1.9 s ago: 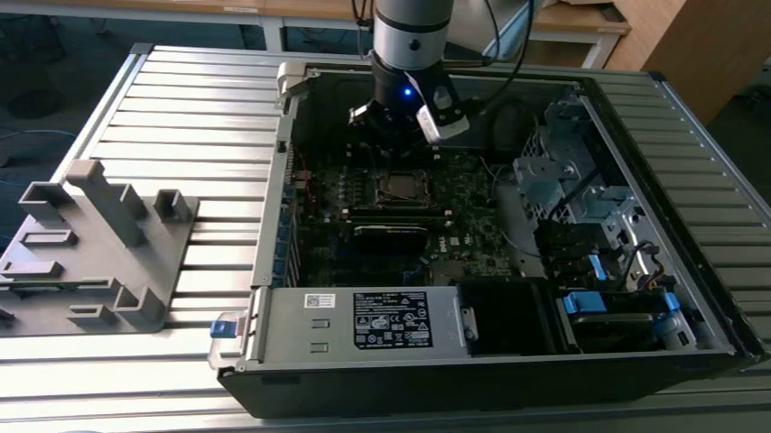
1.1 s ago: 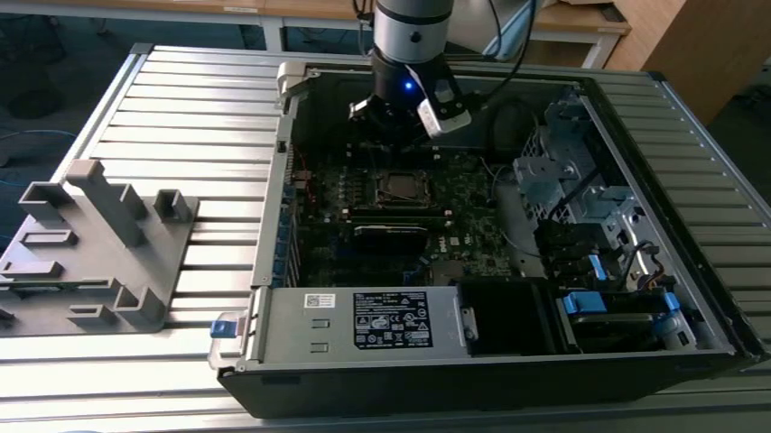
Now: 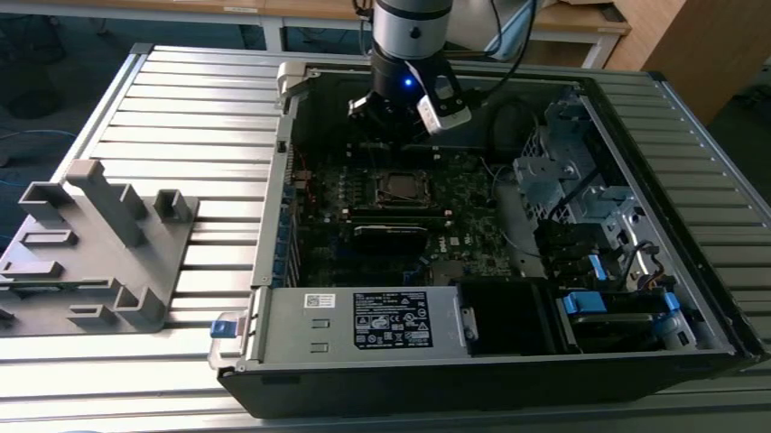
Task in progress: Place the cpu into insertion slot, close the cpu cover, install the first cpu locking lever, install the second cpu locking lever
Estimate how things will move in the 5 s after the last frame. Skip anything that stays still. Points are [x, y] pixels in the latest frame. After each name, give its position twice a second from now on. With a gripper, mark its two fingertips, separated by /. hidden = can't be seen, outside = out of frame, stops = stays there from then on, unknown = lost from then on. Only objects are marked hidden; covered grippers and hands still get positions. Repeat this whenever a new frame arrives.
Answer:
gripper: [398, 162]/[397, 162] [394, 162]/[394, 162] [390, 162]/[389, 162] [390, 162]/[389, 162] [388, 162]/[388, 162] [384, 162]/[384, 162] [383, 162]/[382, 162] stops

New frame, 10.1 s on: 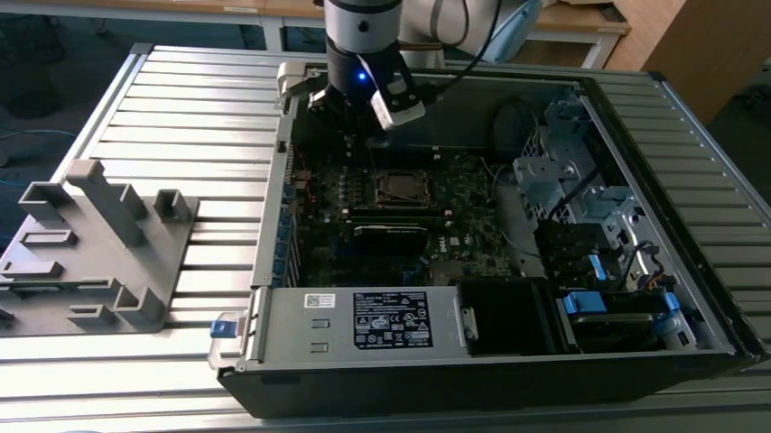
gripper: [365, 156]/[365, 156] [365, 153]/[364, 153] [364, 151]/[364, 151] [364, 148]/[364, 148] [364, 146]/[364, 146] [364, 145]/[364, 145] [364, 144]/[363, 144] [364, 143]/[364, 143] [366, 143]/[366, 143] [370, 143]/[370, 143] [376, 143]/[376, 143]

